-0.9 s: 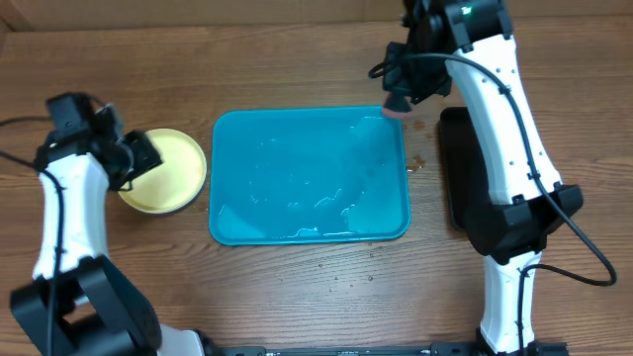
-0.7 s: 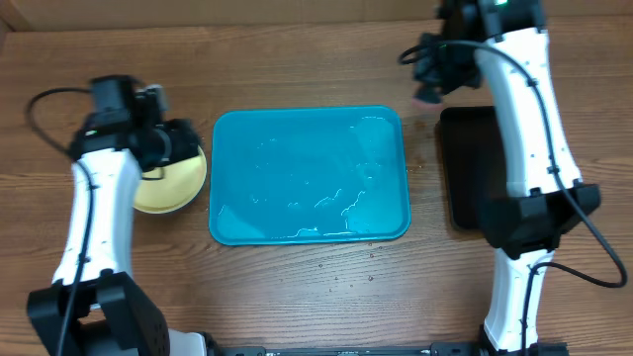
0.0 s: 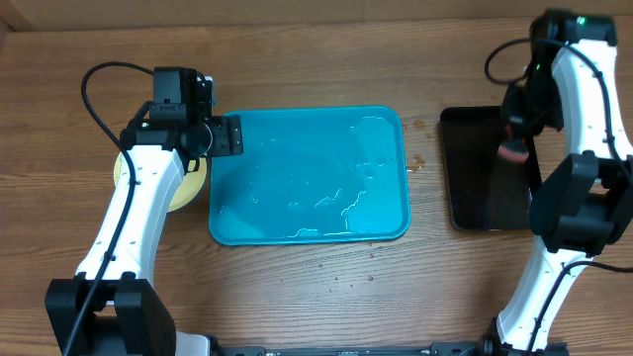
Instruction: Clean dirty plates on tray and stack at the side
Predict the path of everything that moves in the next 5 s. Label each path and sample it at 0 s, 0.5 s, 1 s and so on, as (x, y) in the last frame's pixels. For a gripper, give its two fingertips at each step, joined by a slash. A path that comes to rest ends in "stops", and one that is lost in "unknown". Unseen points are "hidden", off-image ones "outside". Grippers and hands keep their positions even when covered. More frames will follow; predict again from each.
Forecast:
green and red sponge: (512, 145) (497, 164) (483, 166) stops
robot's right gripper: (517, 144)/(517, 144) (495, 161)/(498, 161) (475, 156)/(497, 160) (507, 96)/(571, 102) (535, 125)/(616, 127) (536, 112)/(618, 113) (494, 140)/(564, 129) (445, 195)/(502, 177) (442, 209)/(495, 195) stops

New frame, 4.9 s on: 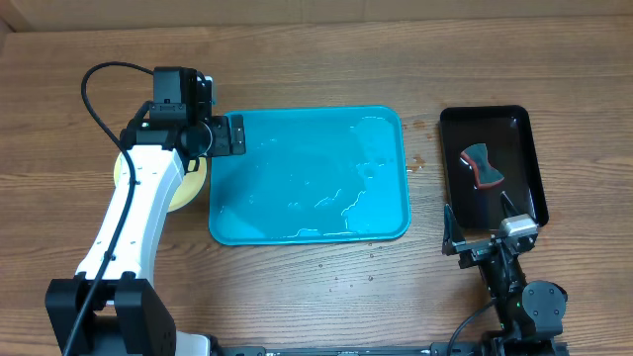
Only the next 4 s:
robot's left gripper: (190, 139)/(238, 135) (186, 132)/(235, 128) (177, 171)/(230, 172) (171, 197)/(227, 199) (176, 207)/(230, 211) stops

